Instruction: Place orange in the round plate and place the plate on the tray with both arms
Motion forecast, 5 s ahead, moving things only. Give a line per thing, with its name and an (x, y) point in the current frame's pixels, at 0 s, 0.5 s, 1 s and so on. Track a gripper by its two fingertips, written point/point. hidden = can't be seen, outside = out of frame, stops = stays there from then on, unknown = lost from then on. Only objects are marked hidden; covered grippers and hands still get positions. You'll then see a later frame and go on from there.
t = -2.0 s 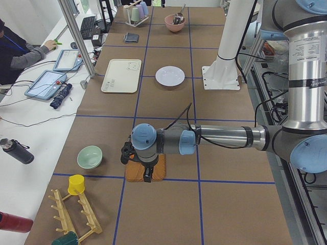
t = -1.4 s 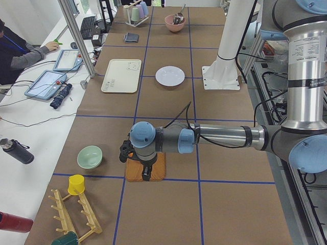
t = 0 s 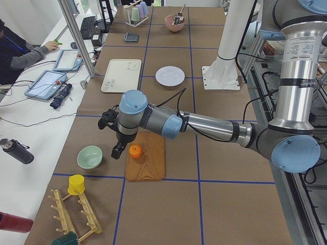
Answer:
orange: (135, 151) (135, 151) (135, 151) (135, 151) (135, 151) (136, 150) (136, 148) (134, 129) (142, 100) (152, 79) (164, 72)
left gripper: (114, 158)/(117, 155) (117, 157)/(119, 152) (120, 155)/(122, 150) (124, 155)/(126, 149) (128, 157)/(131, 148) (131, 156)/(134, 146) (133, 154)/(135, 144) (132, 135)/(134, 125) (142, 105)/(143, 97) (153, 84)/(154, 77) (166, 76)/(166, 70)

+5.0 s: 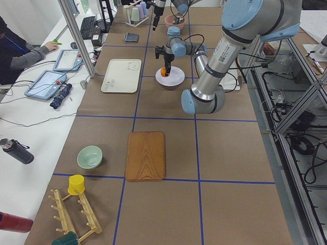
orange: (165, 72) (168, 74) stops
left gripper: (167, 76)/(167, 69) (169, 77)/(169, 71) (172, 79)/(172, 73) (159, 86)/(160, 80) (146, 93)/(147, 87) (134, 112)/(135, 107) (123, 149)/(125, 145) (130, 185)/(132, 180) (135, 194)/(137, 189) (140, 197)/(141, 193) (142, 199)/(143, 194)
right gripper: (154, 30)/(154, 28) (154, 30)/(154, 28) (154, 31)/(154, 29) (154, 31)/(156, 30) (155, 32)/(159, 32) (158, 36)/(163, 37) (165, 45)/(170, 47) (174, 55)/(179, 57) (177, 62)/(180, 63) (178, 67)/(180, 68) (177, 69)/(178, 70)

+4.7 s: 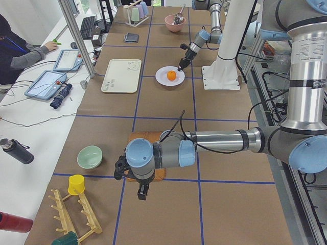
orange: (171, 76) (166, 76) (162, 77) (157, 77) (150, 72) (134, 66) (124, 69) (113, 72) stops
round white plate: (170, 76) (167, 75) (165, 75) (162, 73) (154, 69) (140, 64) (129, 67) (118, 70) (117, 72) stops
left gripper: (142, 199)/(143, 194) (142, 199)/(143, 194) (141, 198)/(142, 194) (141, 197)/(142, 193) (145, 195)/(145, 191) (152, 192)/(153, 188) (153, 191)/(153, 187) (153, 190)/(153, 186) stops
right gripper: (178, 70)/(180, 71) (175, 67)/(177, 68) (173, 65)/(174, 66) (170, 62)/(171, 63) (163, 57)/(165, 59) (149, 54)/(151, 55) (138, 58)/(140, 60) (127, 62)/(129, 64) (128, 64)/(133, 67) (131, 64)/(139, 66) (134, 55)/(138, 55)

